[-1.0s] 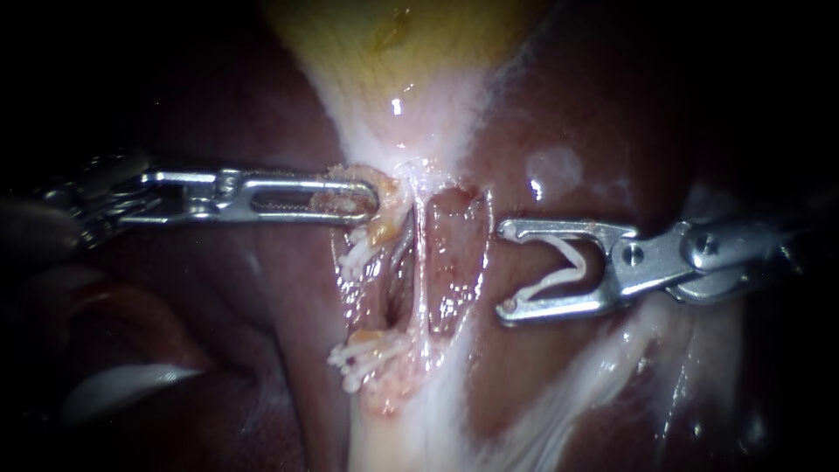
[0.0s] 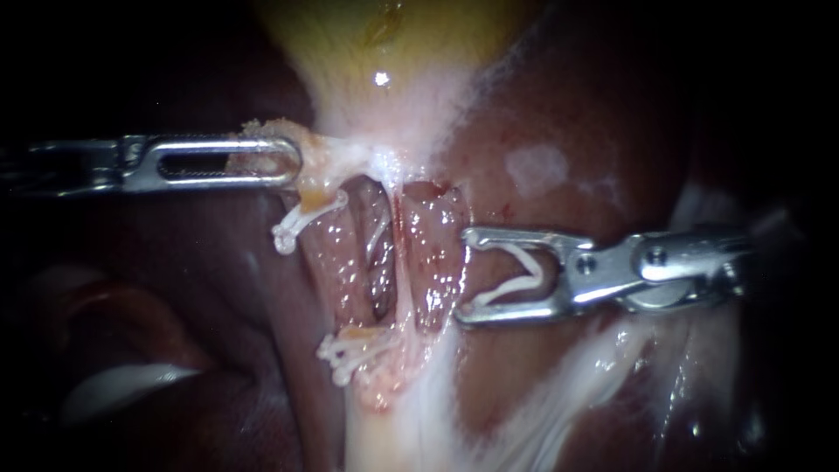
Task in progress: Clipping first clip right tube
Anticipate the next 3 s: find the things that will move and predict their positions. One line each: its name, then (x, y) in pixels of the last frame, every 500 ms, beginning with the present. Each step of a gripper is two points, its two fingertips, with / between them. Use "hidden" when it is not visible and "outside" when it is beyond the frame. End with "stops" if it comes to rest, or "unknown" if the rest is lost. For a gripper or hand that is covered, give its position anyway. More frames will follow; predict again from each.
white surgical clip: (506, 275) (442, 290) (412, 300) (410, 317) (412, 337) stops
right gripper: (464, 237)/(459, 317) (409, 259)/(395, 329) (376, 272)/(369, 339) (367, 293)/(370, 356) (364, 318)/(371, 373) (367, 331)/(369, 363) (370, 341)/(368, 355)

